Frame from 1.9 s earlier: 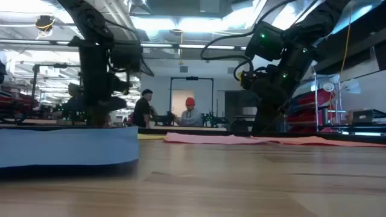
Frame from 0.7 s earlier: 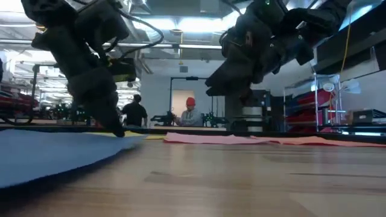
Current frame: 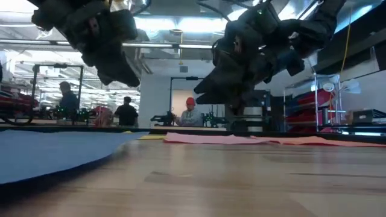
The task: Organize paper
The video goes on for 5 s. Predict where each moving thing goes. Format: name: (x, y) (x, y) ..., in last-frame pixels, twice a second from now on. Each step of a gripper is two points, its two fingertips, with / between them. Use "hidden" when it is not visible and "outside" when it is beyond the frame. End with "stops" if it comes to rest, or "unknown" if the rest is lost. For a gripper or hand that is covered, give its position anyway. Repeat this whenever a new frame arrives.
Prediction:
blue paper sheet: (55, 152) (55, 152) (69, 158) (83, 164) (96, 170) (98, 170) (99, 171) (145, 173) (209, 176) (267, 177) (303, 174)
left gripper: (136, 86)/(139, 84) (113, 113)/(117, 112) (130, 113)/(134, 111) (147, 112)/(151, 110) (164, 111)/(168, 108) (155, 99)/(158, 96) (145, 88)/(148, 84) stops
right gripper: (194, 90)/(196, 101) (189, 89)/(192, 99) (196, 87)/(198, 95) (202, 85)/(203, 91) (208, 83)/(209, 87) (188, 110)/(190, 115) (168, 137)/(171, 142) (208, 147)/(212, 150) (268, 150)/(274, 152) (305, 152)/(312, 152) (335, 151)/(342, 152)

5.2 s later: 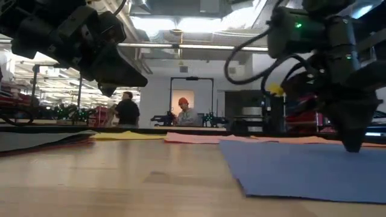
blue paper sheet: (317, 169) (338, 160) (349, 156) stops
yellow paper sheet: (125, 136) (125, 136) (125, 136) (125, 136) (125, 136) (125, 136) (111, 136) (111, 136) (111, 136) (109, 136) (108, 136)
left gripper: (145, 86)/(147, 81) (145, 86)/(147, 81) (145, 86)/(147, 81) (141, 98)/(143, 95) (130, 127)/(133, 125) (109, 137)/(112, 137) (81, 137)/(85, 137) (102, 127)/(106, 127) (102, 127)/(106, 127) (117, 134)/(120, 134) (114, 134)/(117, 134)
right gripper: (349, 151)/(356, 152) outside outside outside (317, 119)/(320, 121) (300, 106)/(303, 108) (300, 106)/(303, 108) (294, 104)/(297, 106) (286, 102)/(289, 104) stops

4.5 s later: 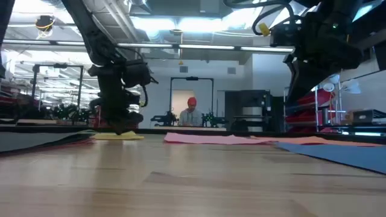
left gripper: (117, 134)/(120, 134) (114, 134)/(117, 134) (110, 134)/(113, 134) (109, 134)/(112, 134) (110, 134)/(113, 134) (115, 125)/(118, 125) (117, 106)/(120, 106) (100, 101)/(106, 102) (81, 98)/(93, 103) (85, 116)/(97, 118) (82, 130)/(94, 132)

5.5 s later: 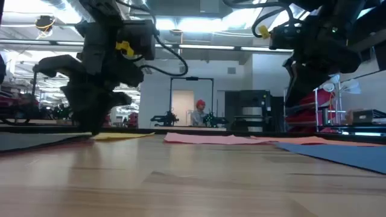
black paper sheet: (33, 140) (33, 140) (33, 140) (34, 140) (42, 141) (46, 142) (46, 142) (52, 148) (64, 157) (72, 164) (87, 167)
left gripper: (84, 132)/(95, 135) (85, 131)/(95, 134) (88, 133)/(92, 133) (95, 125)/(98, 126) (126, 119)/(129, 120) (146, 124)/(149, 125) (101, 132)/(105, 132) (96, 131)/(100, 132) (118, 125)/(122, 126) (129, 127)/(133, 127) (116, 152)/(121, 152)
right gripper: (286, 105)/(289, 107) (286, 105)/(289, 107) (286, 105)/(289, 107) (286, 105)/(289, 107) (286, 105)/(289, 107) (286, 105)/(289, 107) (287, 106)/(290, 108) (293, 99)/(296, 101) (303, 86)/(306, 88) (311, 75)/(314, 78) (311, 76)/(314, 78)

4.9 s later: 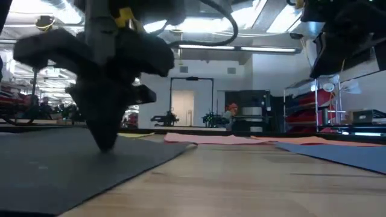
black paper sheet: (72, 164) (145, 178) (150, 178) (154, 178) stops
left gripper: (103, 151)/(108, 151) (167, 154)/(172, 153) (152, 128)/(156, 128) (129, 116)/(137, 116) (97, 124)/(115, 124) (83, 136)/(106, 135) (76, 138)/(99, 137) (80, 136)/(95, 135) (78, 132)/(85, 132) (75, 129)/(86, 129) (77, 130)/(91, 131)

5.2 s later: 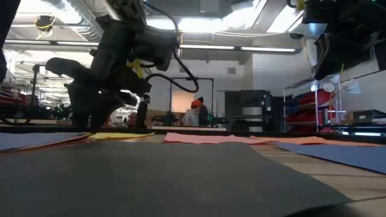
blue paper sheet: (32, 140) (30, 140) (37, 137) (49, 140) (55, 142) stops
left gripper: (80, 132)/(93, 133) (78, 133)/(82, 133) (101, 113)/(104, 113) (134, 93)/(137, 93) (141, 93)/(145, 93) (115, 118)/(122, 119) (108, 130)/(117, 132) (108, 133)/(116, 135) (107, 136)/(115, 138) (104, 134)/(108, 135) (103, 133)/(107, 133)
right gripper: (314, 78)/(317, 80) (314, 78)/(317, 80) (315, 78)/(318, 81) (316, 74)/(319, 77) (317, 81)/(319, 84) (316, 97)/(318, 100) (316, 98)/(318, 101) (316, 98)/(318, 102) (316, 99)/(318, 102) stops

